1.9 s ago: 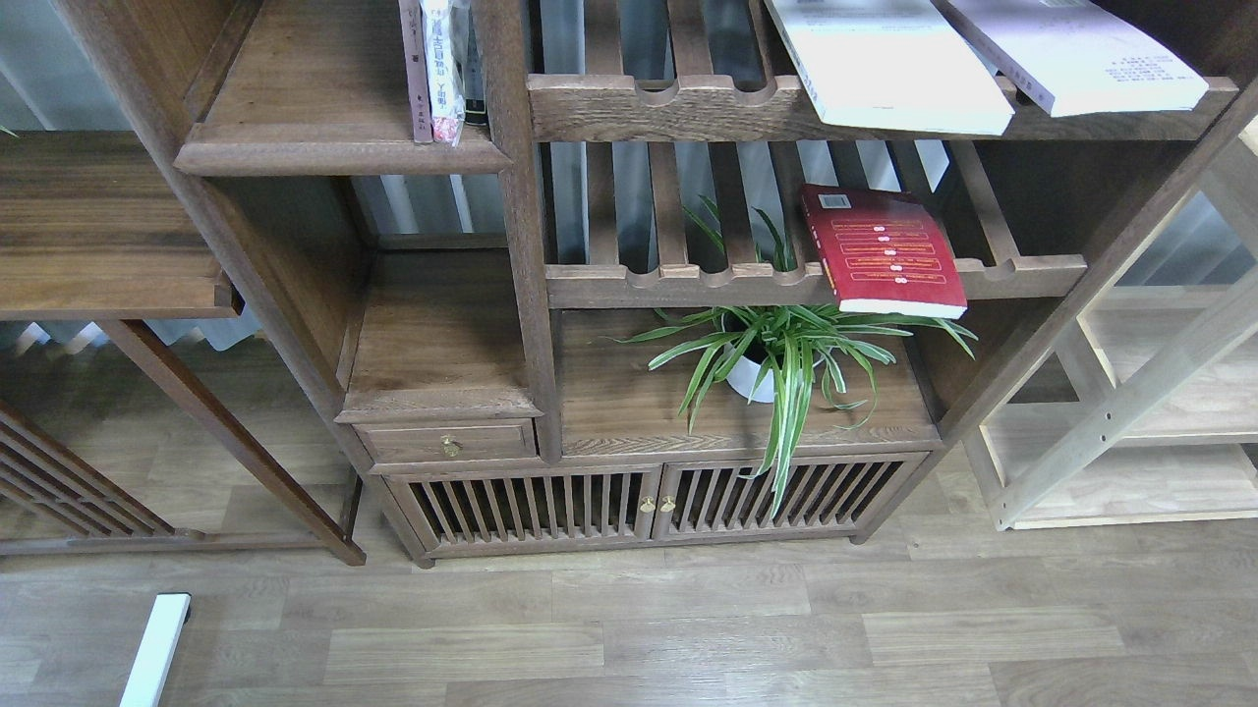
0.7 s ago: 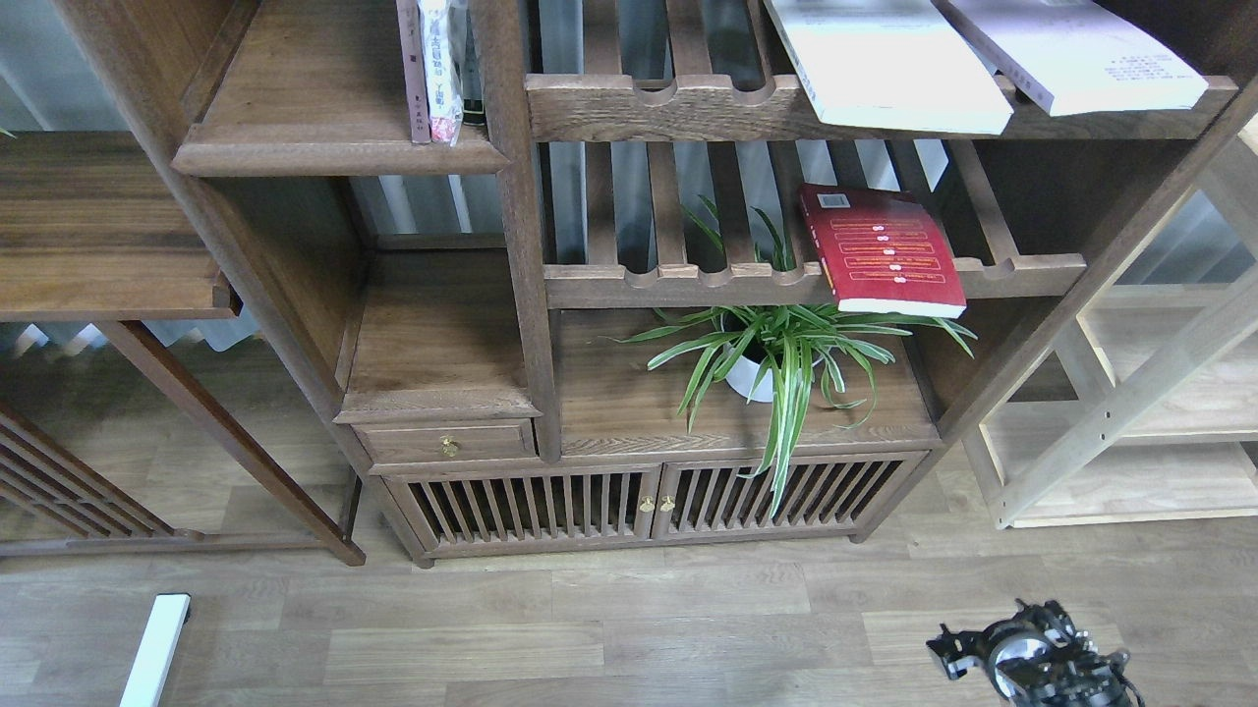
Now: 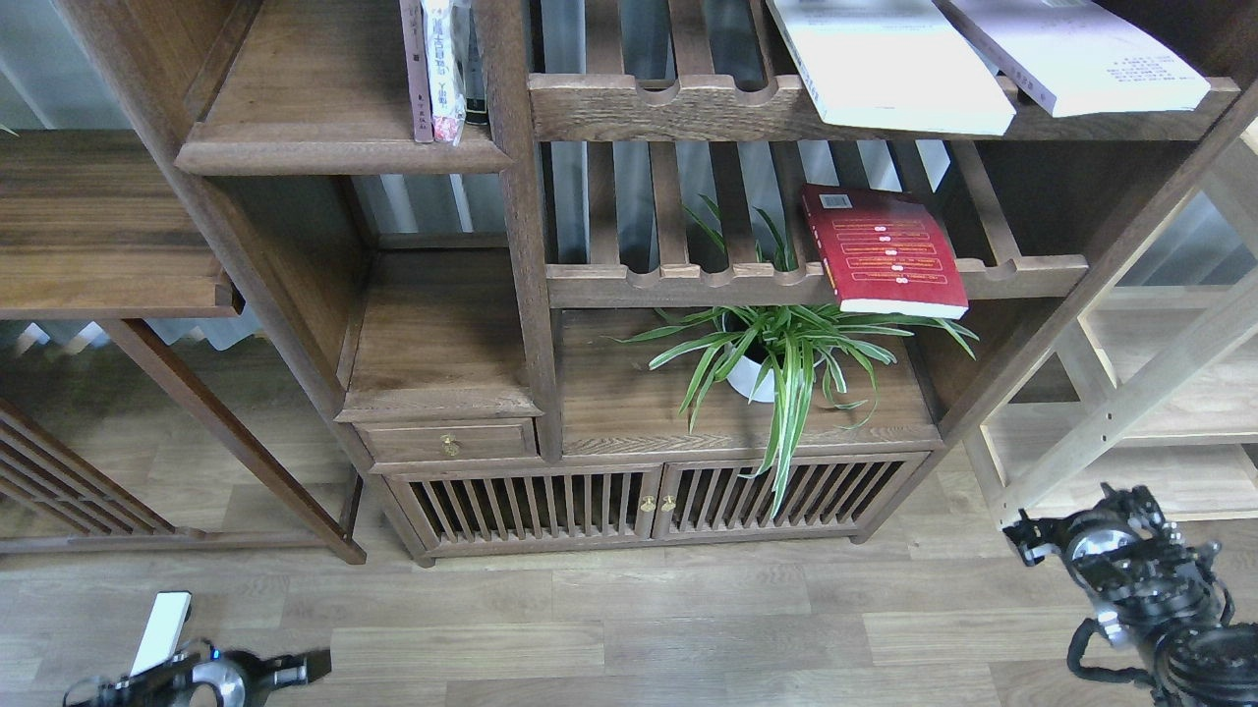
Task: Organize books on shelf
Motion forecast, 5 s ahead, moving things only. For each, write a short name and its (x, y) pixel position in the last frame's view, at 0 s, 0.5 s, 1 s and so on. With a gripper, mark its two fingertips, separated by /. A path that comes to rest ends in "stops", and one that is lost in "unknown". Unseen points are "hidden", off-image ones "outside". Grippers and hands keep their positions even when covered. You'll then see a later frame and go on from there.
robot's left gripper: (274, 635)/outside (302, 515)/(307, 587) (314, 406)/(325, 479) (402, 329)/(393, 398) (392, 293)/(379, 362) (372, 294)/(353, 359) (358, 299)/(334, 362) (346, 294)/(321, 357) (331, 293)/(306, 356) (306, 285)/(281, 348) (297, 282)/(272, 346)
robot's right gripper: (1084, 454)/(1119, 517) (1113, 397)/(1151, 453) outside outside outside outside (1190, 173)/outside (1165, 118)/(1255, 101) (1103, 84)/(1188, 66) (1097, 68)/(1180, 47) (1101, 39)/(1164, 24)

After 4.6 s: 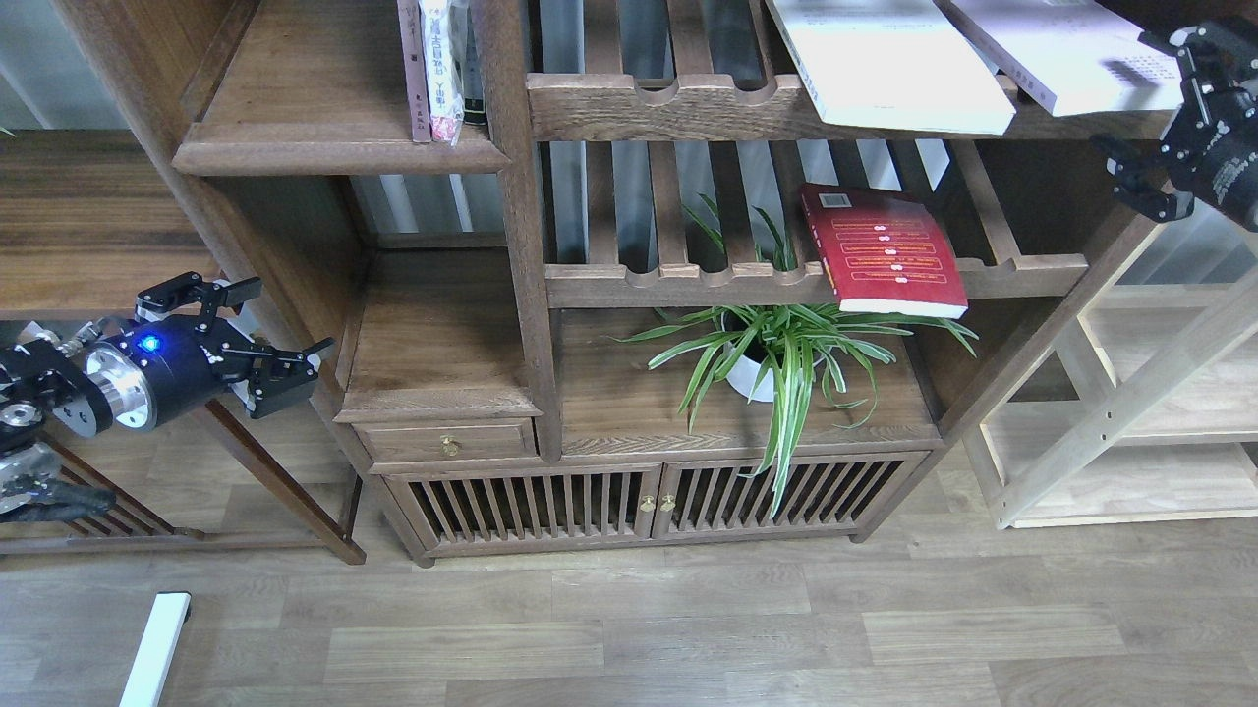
lavender book: (1071, 35) (1078, 35) (1085, 34) (1116, 21) (1187, 11) (1232, 8) (1239, 51) (1241, 153) (1242, 282) (1243, 470) (1074, 559)
robot's left gripper: (306, 285)/(281, 348) (295, 281)/(270, 345) (293, 283)/(269, 347) (291, 284)/(267, 348) (287, 293)/(263, 356) (274, 291)/(250, 355) (275, 291)/(251, 355) (274, 297)/(251, 362) (352, 379)/(331, 442) (468, 453)/(449, 515) (519, 497)/(493, 557)
robot's right gripper: (1095, 55)/(1177, 34) (1108, 38)/(1158, 27) (1133, 41)/(1135, 41) outside outside outside outside outside outside outside (1108, 552)/(1111, 552)

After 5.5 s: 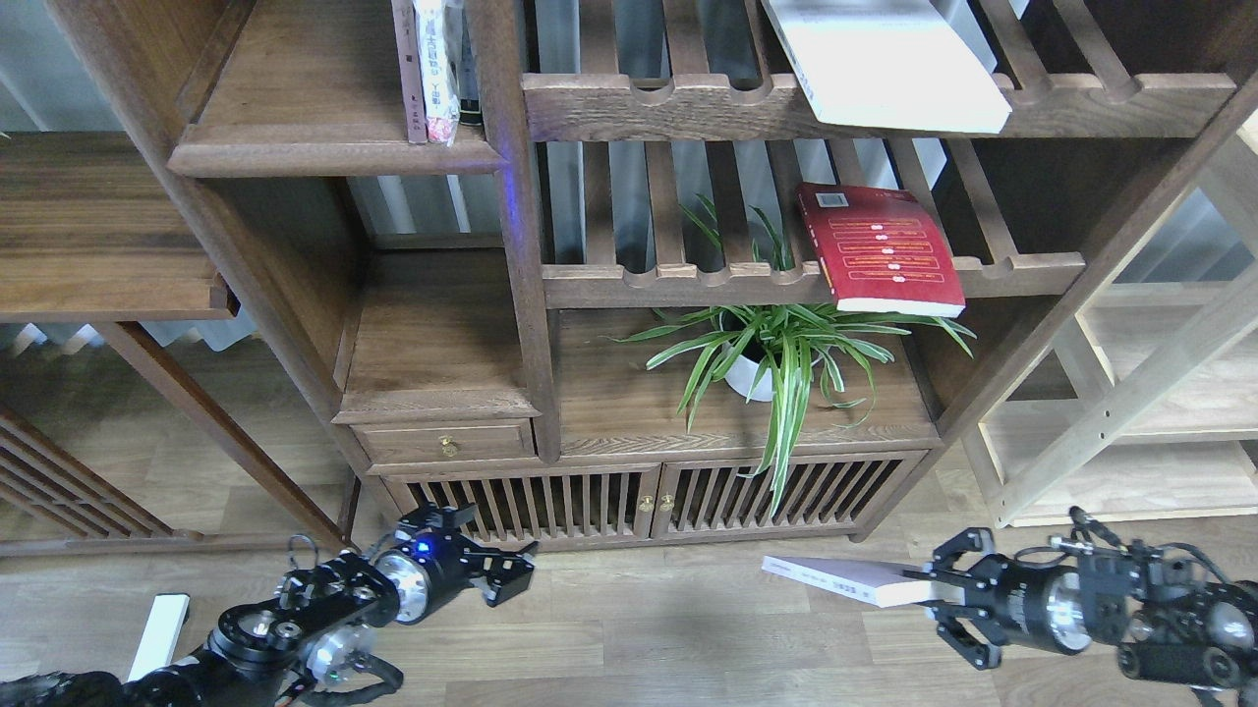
lavender book: (855, 579) (808, 558) (755, 544) (681, 527) (628, 510) (610, 495) (598, 504) (595, 511) (613, 508) (634, 513) (647, 494)
robot's left gripper: (530, 504)/(507, 566) (483, 482)/(473, 547) (534, 521)/(488, 565) (576, 485)/(523, 510) (600, 492)/(548, 517) (601, 490)/(554, 511) (552, 534)/(552, 534) (560, 532)/(560, 532) (568, 528)/(568, 528) (560, 560)/(559, 561) (611, 545)/(610, 547)
robot's right gripper: (925, 555)/(927, 555) (859, 529)/(861, 528) (795, 509)/(798, 509) (717, 487)/(719, 487) (672, 470)/(674, 469) (639, 455)/(641, 454) (630, 451)/(632, 450) (631, 450)/(634, 449) (641, 459)/(692, 452) (833, 453)/(887, 461) (1054, 494)/(1120, 522)

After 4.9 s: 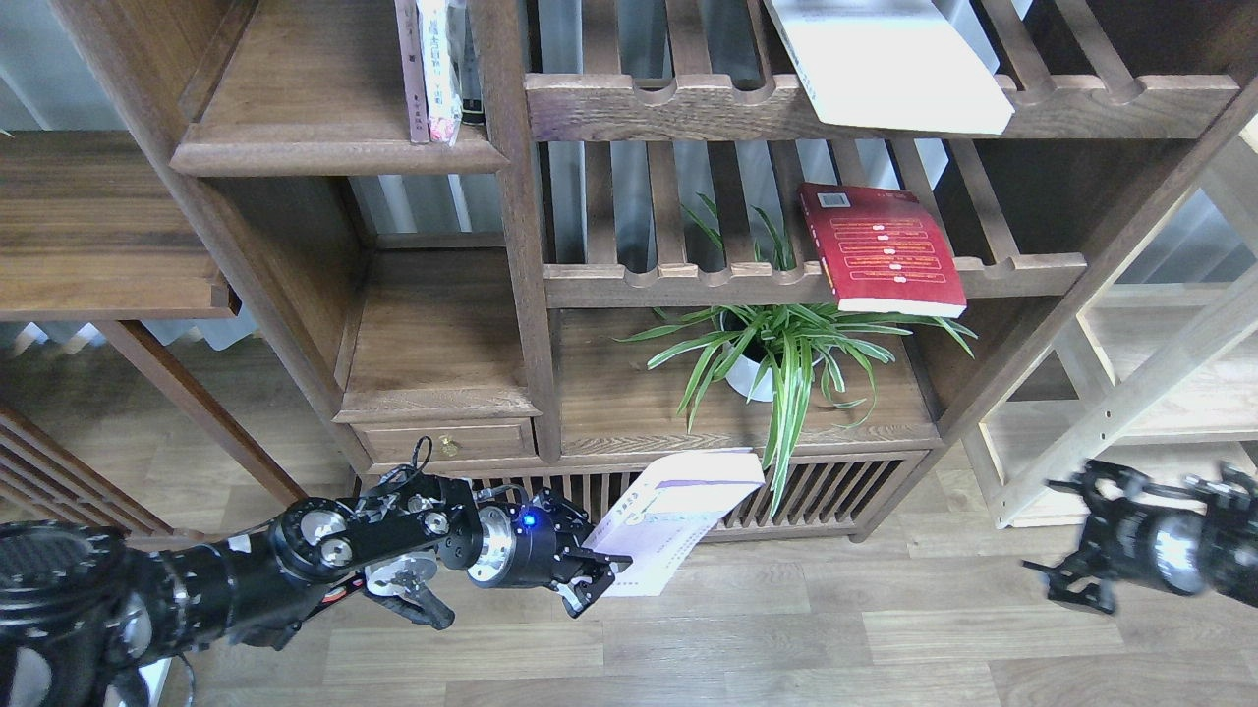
lavender book: (666, 518) (552, 378) (439, 238) (348, 155) (267, 81) (168, 49) (187, 35) (222, 29) (278, 26) (336, 26) (355, 26)
robot's left gripper: (614, 554)/(613, 556) (547, 459)/(545, 461) (441, 318)/(440, 321) (340, 218)/(339, 222) (287, 148)/(287, 152) (151, 84)/(151, 87) (189, 60)/(189, 62) (213, 45)/(213, 46) (271, 26)/(271, 26) (331, 32)/(331, 32) (362, 31)/(362, 31)
robot's right gripper: (1023, 485)/(1086, 510) (1109, 507)/(1179, 540) (1121, 513)/(1192, 547) (1099, 513)/(1168, 547) (1108, 529)/(1178, 563) (1099, 529)/(1169, 562) (1109, 543)/(1181, 576) (1113, 543)/(1185, 576) (1123, 549)/(1197, 583) stops

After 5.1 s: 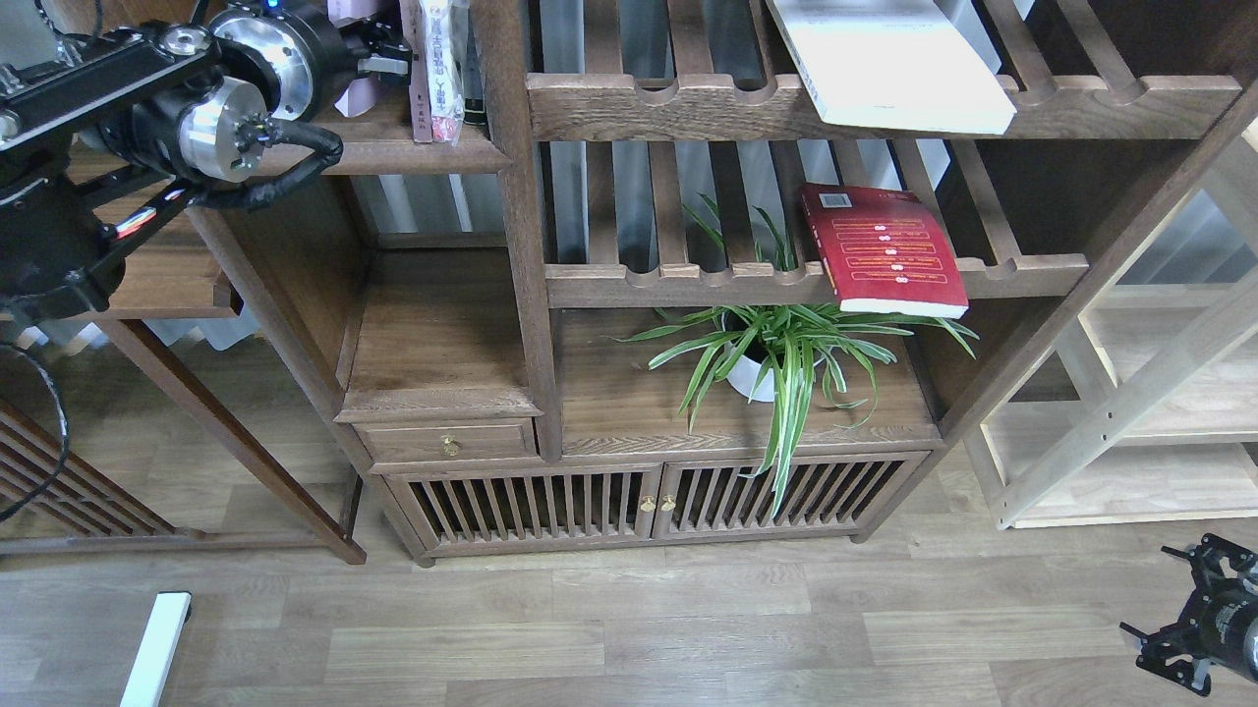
robot's left gripper: (366, 33)/(366, 34) (372, 38)/(369, 78) (357, 20)/(353, 90) (357, 38)/(349, 83) (352, 53)/(352, 53) (344, 41)/(344, 43) (376, 48)/(373, 58) (375, 38)/(362, 82) (355, 32)/(336, 95) (342, 34)/(330, 80) (344, 46)/(337, 73)

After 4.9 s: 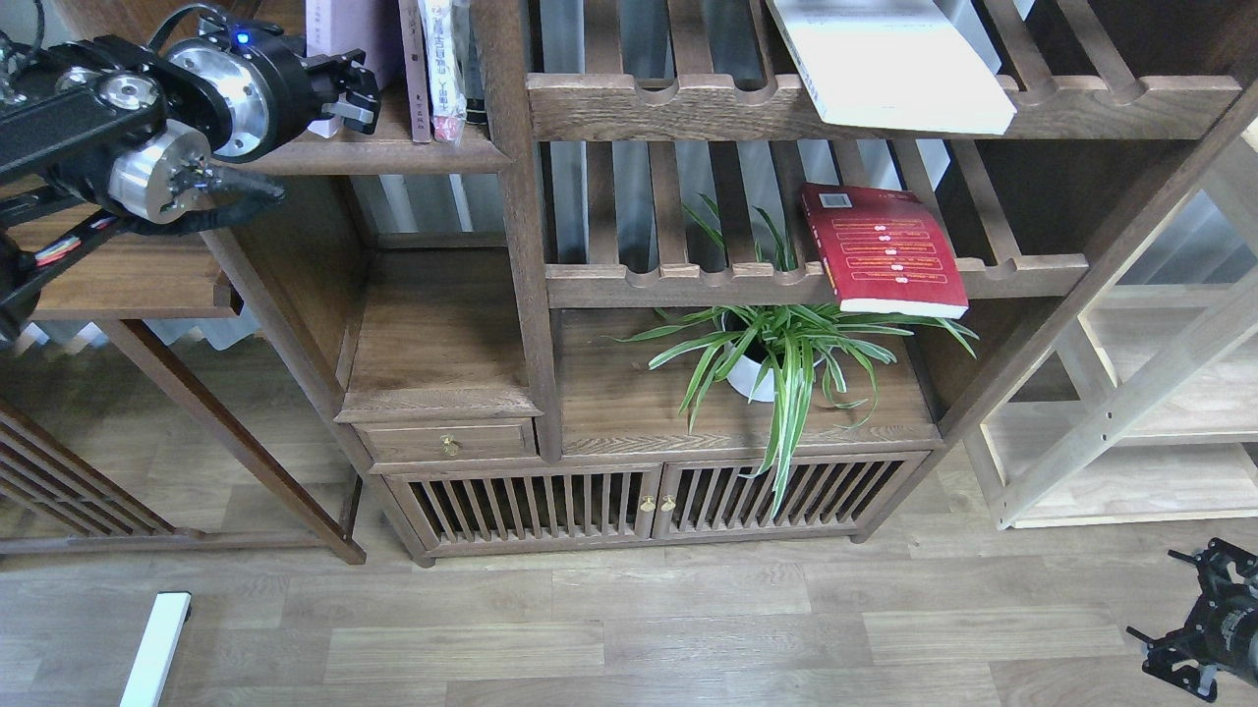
robot's left gripper: (340, 61)/(340, 63) outside/(307, 79) outside/(313, 82) (350, 5)/(336, 94) (286, 0)/(275, 98) (276, 17)/(265, 111) (275, 19)/(263, 115) (275, 167)/(244, 247) (300, 479)/(255, 549) (313, 520)/(274, 591) (292, 485)/(255, 556)
robot's right gripper: (1136, 549)/(1211, 582) (1136, 551)/(1212, 585) (1139, 551)/(1215, 585) (1146, 551)/(1223, 585) (1139, 550)/(1214, 584) (1141, 555)/(1217, 588) (1144, 556)/(1220, 589) (1147, 559)/(1224, 593) (1143, 543)/(1219, 576) (1192, 354)/outside (1152, 122)/(1229, 131)

